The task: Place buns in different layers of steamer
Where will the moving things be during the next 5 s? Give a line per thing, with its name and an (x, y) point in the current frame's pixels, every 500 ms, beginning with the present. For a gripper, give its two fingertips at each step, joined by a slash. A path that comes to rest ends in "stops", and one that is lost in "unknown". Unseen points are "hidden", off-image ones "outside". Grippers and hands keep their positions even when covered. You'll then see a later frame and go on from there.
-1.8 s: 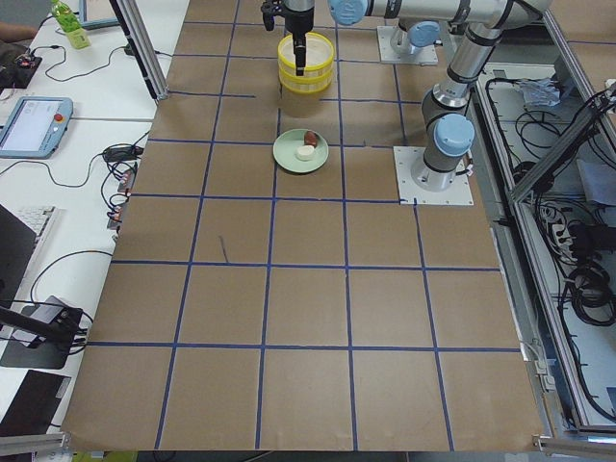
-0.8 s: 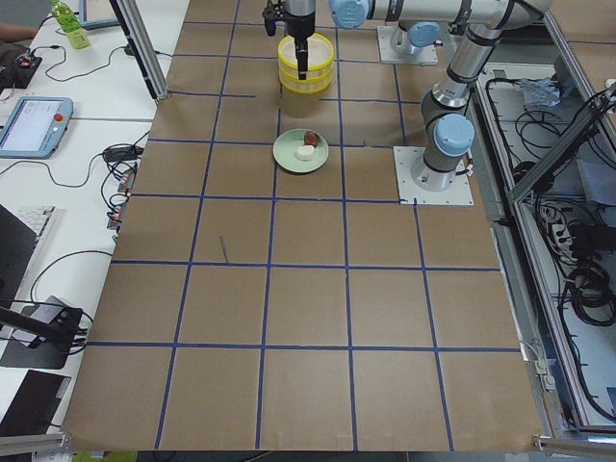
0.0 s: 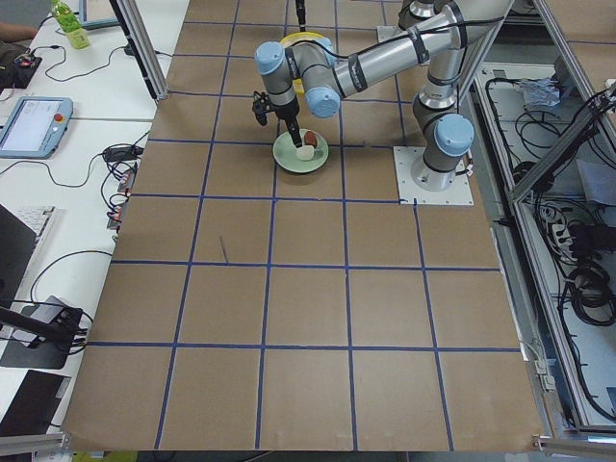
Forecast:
white bun: (305, 152) (305, 152) (305, 152) (305, 152) (304, 151) (303, 150) (296, 122) (295, 97) (295, 71) stops
yellow steamer layer: (306, 56) (306, 56) (306, 56) (306, 56) (305, 54) (304, 53) (297, 29) (298, 19) (300, 10) stops
robot's left gripper: (300, 145)/(294, 126) (308, 156)/(300, 139) (308, 159)/(300, 142) (306, 162)/(299, 146) (304, 160)/(301, 153) (297, 150)/(297, 149) (293, 120)/(292, 119) (296, 87)/(295, 85) (295, 75)/(294, 74) (302, 67)/(301, 66) (303, 66)/(296, 56)
robot's right gripper: (303, 32)/(302, 20) (303, 42)/(302, 30) (305, 46)/(304, 35) (305, 46)/(305, 37) (305, 43)/(305, 40) (302, 38)/(302, 36) (294, 14)/(294, 13) (296, 1)/(295, 0) stops

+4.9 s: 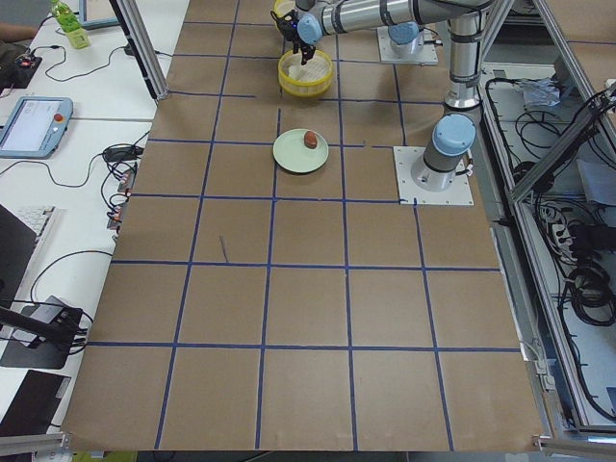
brown bun: (311, 140) (311, 140) (311, 140) (311, 140) (311, 139) (308, 138) (305, 131) (297, 101) (295, 80) (295, 63) (293, 61)
yellow steamer layer: (301, 11) (300, 23) (299, 35) (302, 45) (305, 54) stops
robot's left gripper: (303, 66)/(297, 58) (293, 81)/(287, 65) (298, 118)/(294, 101) (312, 138)/(307, 122) (310, 145)/(305, 129) (309, 144)/(306, 134) (303, 136)/(302, 134) (295, 110)/(295, 108) (294, 74)/(293, 73) (293, 54)/(292, 53) (295, 50)/(291, 45)
robot's right gripper: (299, 3)/(299, 2) (297, 7)/(297, 6) (294, 25)/(294, 24) (297, 38)/(297, 36) (298, 41)/(298, 39) (299, 42)/(298, 41) (299, 42)/(298, 41) (299, 44)/(298, 41) (299, 45)/(295, 34) (293, 20)/(289, 8) outside

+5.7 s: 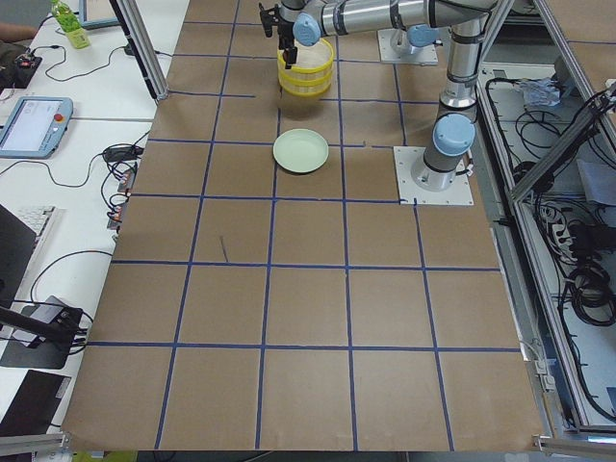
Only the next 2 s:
robot's left gripper: (285, 74)/(280, 56) (285, 96)/(283, 77) (301, 89)/(297, 69) (307, 86)/(305, 66) (309, 83)/(307, 64)

